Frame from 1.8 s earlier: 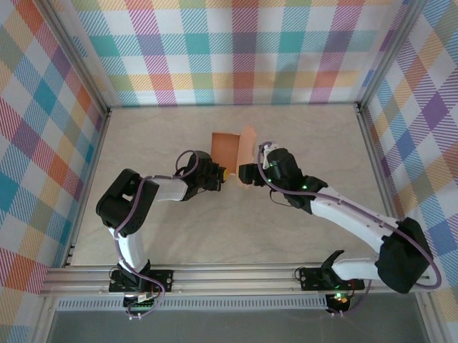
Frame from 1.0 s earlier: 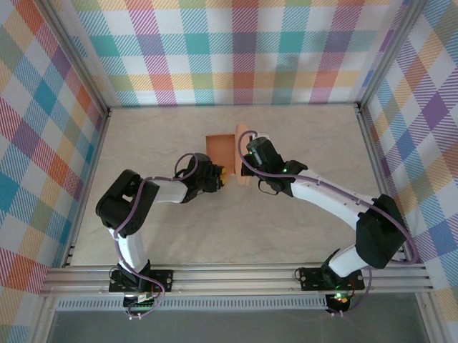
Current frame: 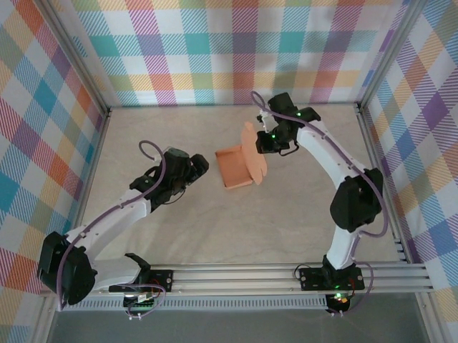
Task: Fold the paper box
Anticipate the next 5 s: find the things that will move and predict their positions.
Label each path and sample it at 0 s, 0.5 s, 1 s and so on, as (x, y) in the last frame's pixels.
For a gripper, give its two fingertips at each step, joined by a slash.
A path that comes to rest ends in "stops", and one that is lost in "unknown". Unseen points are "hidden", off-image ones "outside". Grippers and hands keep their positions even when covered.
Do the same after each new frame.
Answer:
orange paper box: (242, 161) (236, 174) (233, 176) (233, 176) (233, 176) (233, 175) (230, 170) (226, 164) stops
robot's left gripper: (182, 178)/(201, 163) (171, 188)/(191, 172) (168, 193)/(187, 176) (183, 171)/(197, 158) (196, 172)/(206, 163) (200, 175)/(206, 168) (198, 182)/(204, 176) (199, 191)/(206, 185) (182, 183)/(197, 175) (197, 188)/(206, 183) (207, 186)/(211, 184)
robot's right gripper: (259, 150)/(259, 150) (253, 159)/(254, 158) (244, 157)/(261, 152) (257, 159)/(277, 157) (239, 214)/(251, 207) (233, 211)/(241, 208) (243, 188)/(253, 187) (251, 180)/(262, 179) (252, 167)/(268, 162) (249, 175)/(259, 175) (249, 182)/(254, 183)

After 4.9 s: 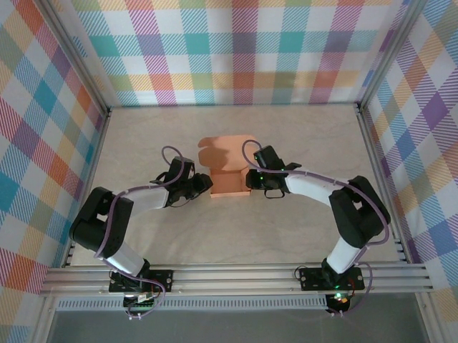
robot's left gripper: (206, 187)/(211, 184) (208, 186)/(212, 183) (209, 188)/(213, 185) (210, 189)/(214, 186) (210, 189)/(214, 186) (210, 189)/(214, 186) (209, 191)/(213, 188) (207, 187)/(214, 183) (205, 185)/(211, 182) (196, 179)/(207, 174) (164, 169)/(185, 160)
robot's right gripper: (249, 181)/(254, 182) (248, 181)/(251, 181) (247, 181)/(250, 180) (250, 179)/(250, 179) (251, 180)/(251, 180) (249, 180)/(254, 179) (245, 172)/(258, 170) (238, 176)/(255, 174) (242, 169)/(250, 167) (241, 169)/(254, 167) (241, 182)/(250, 181)

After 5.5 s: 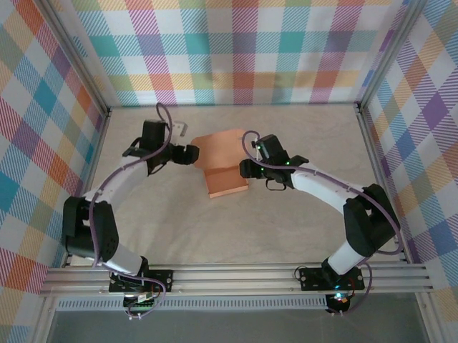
orange paper box: (223, 163) (223, 163) (223, 163) (223, 164) (224, 162) (226, 160) (228, 167) (228, 174) (228, 175) (228, 175) (231, 167)
robot's left gripper: (178, 147)/(196, 151) (192, 142)/(198, 148) (193, 152)/(195, 155) (193, 152)/(195, 155) (195, 154)/(195, 154) (197, 154)/(197, 154) (200, 159)/(200, 159) (199, 165)/(199, 165) (199, 165)/(199, 165) (199, 164)/(199, 164) (202, 156)/(202, 156)
robot's right gripper: (243, 168)/(257, 167) (246, 169)/(260, 166) (245, 169)/(260, 166) (246, 168)/(260, 165) (246, 166)/(261, 163) (253, 155)/(268, 148) (245, 154)/(253, 139) (247, 157)/(251, 146) (247, 160)/(248, 153) (247, 157)/(247, 157) (248, 150)/(248, 150)

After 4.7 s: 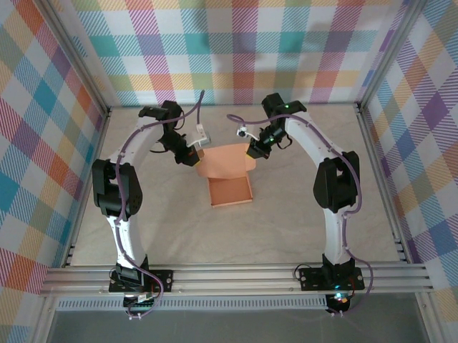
orange paper box: (228, 175) (233, 161) (237, 159) (240, 160) (242, 164) (243, 168) (242, 174) (242, 179) (242, 181) stops
robot's left gripper: (200, 163)/(200, 163) (206, 153)/(206, 153) (216, 146)/(216, 146) (221, 151)/(221, 151) (224, 154)/(224, 154) (224, 157)/(224, 157) (222, 163)/(222, 163) (221, 174)/(221, 174) (222, 181)/(222, 181) (218, 181)/(218, 181) (216, 181)/(221, 182)
robot's right gripper: (247, 156)/(247, 156) (250, 144)/(250, 144) (257, 143)/(257, 143) (260, 147)/(260, 147) (263, 151)/(263, 151) (264, 155)/(264, 155) (261, 160)/(262, 160) (262, 168)/(262, 168) (261, 175)/(263, 175) (253, 174)/(274, 170) (253, 152)/(277, 152)

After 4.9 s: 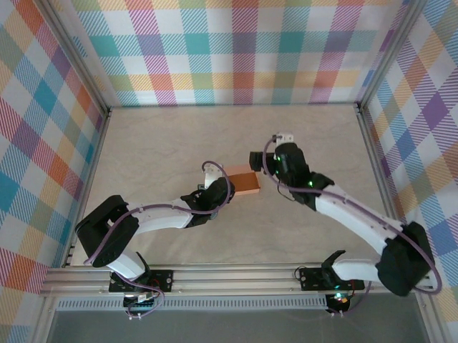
robot's left gripper: (217, 181)/(219, 181) (208, 187)/(229, 189) (203, 184)/(228, 188) (207, 188)/(220, 185) (213, 188)/(221, 186) (214, 189)/(223, 185) (213, 190)/(219, 187) stops
robot's right gripper: (255, 154)/(280, 153) (249, 168)/(271, 169) (248, 176)/(266, 177) (251, 181)/(263, 181) (251, 181)/(267, 182) (252, 178)/(268, 181) (253, 177)/(268, 182) (253, 177)/(267, 182) (253, 177)/(267, 183) (251, 175)/(266, 182) (247, 175)/(257, 183)

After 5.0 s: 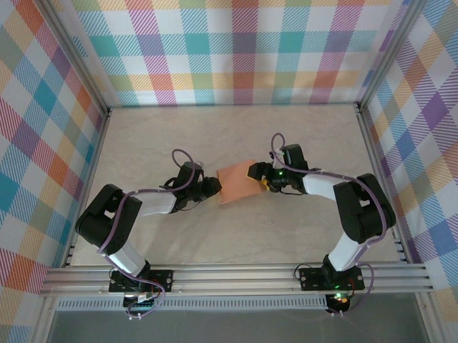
orange paper box: (239, 182) (237, 180) (241, 177) (248, 164) (248, 164) (249, 164) (250, 164) (247, 171) (244, 179) (241, 188) (238, 197)
robot's left gripper: (214, 188)/(219, 185) (211, 191)/(218, 187) (201, 178)/(221, 179) (220, 176)/(235, 195) (226, 173)/(236, 187) (229, 171)/(237, 180) (231, 173)/(236, 179) (231, 175)/(235, 181) (229, 182)/(234, 189) (224, 193)/(228, 201) (216, 203)/(220, 211)
robot's right gripper: (247, 175)/(257, 183) (247, 175)/(252, 181) (251, 173)/(256, 178) (258, 163)/(262, 169) (260, 162)/(263, 169) (261, 162)/(264, 169) (262, 162)/(264, 169) (261, 161)/(265, 170) (270, 159)/(280, 170) (278, 167)/(293, 165) (263, 183)/(268, 175)

